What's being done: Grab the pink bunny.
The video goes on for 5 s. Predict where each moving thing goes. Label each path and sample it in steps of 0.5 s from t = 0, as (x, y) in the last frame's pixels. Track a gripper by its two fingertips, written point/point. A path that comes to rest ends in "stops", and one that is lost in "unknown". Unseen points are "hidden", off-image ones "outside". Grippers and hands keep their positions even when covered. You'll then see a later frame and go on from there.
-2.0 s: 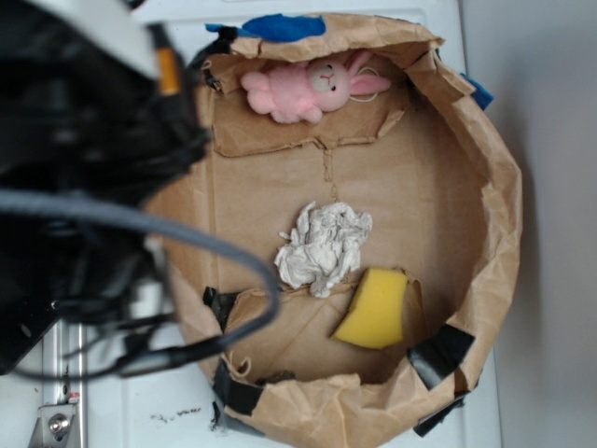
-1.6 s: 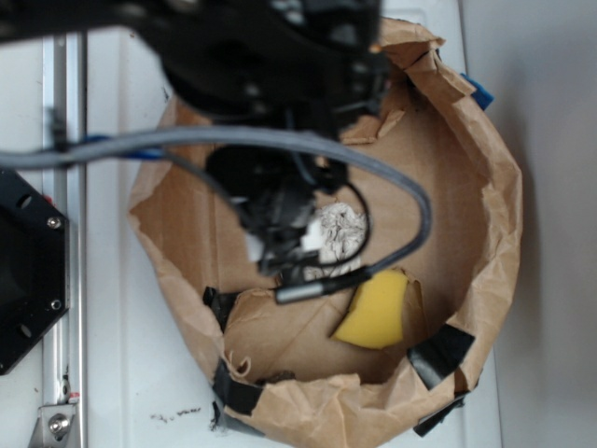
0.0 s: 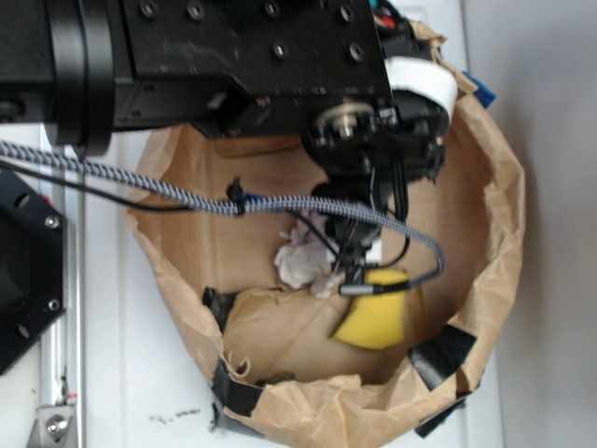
pink plush bunny: hidden hidden hidden hidden (307, 90) (307, 90) (307, 90) (309, 92) (312, 93) (314, 97) (316, 98)
robot's right gripper: (366, 162)/(363, 256) (371, 189)/(365, 281) (331, 156)/(331, 245) (317, 140)/(320, 230) (311, 117)/(313, 204) (310, 94)/(310, 182) (304, 90)/(303, 176) (307, 89)/(304, 172) (317, 97)/(313, 176) (318, 98)/(314, 174) (316, 109)/(314, 164)

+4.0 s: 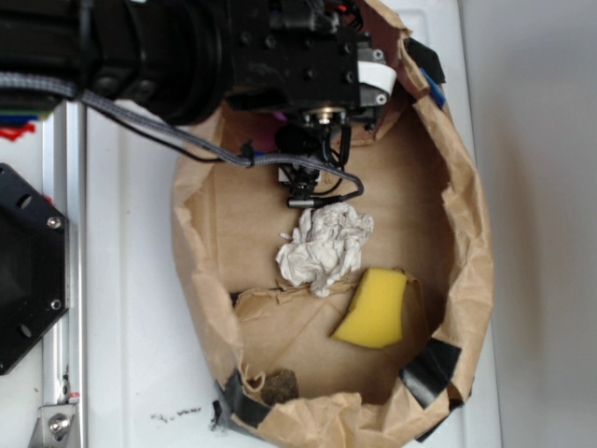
robot's right gripper: (317, 97)/(313, 176) (318, 98)/(314, 174) (316, 109)/(314, 164) (318, 115)/(316, 155) (321, 113)/(319, 150) (327, 122)/(325, 155) (330, 117)/(325, 166) (317, 93)/(312, 176) (305, 77)/(310, 159) (298, 74)/(308, 155) (300, 48)/(313, 130)

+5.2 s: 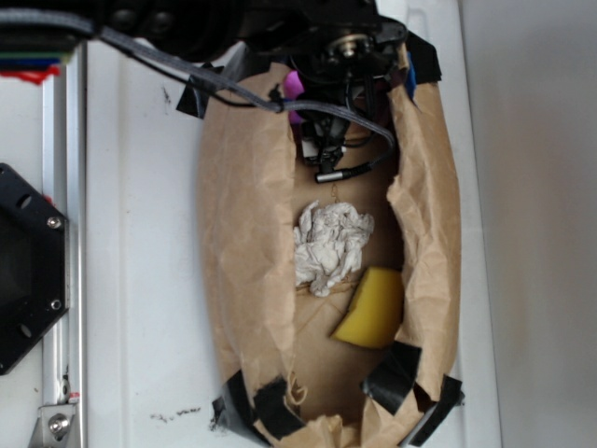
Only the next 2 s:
pink plush bunny: (313, 90) (315, 91) (316, 92) (354, 147) (390, 175)
robot's right gripper: (308, 49)/(321, 128) (313, 63)/(324, 137) (312, 78)/(320, 131) (321, 121)/(324, 175) (392, 158)/(389, 224)

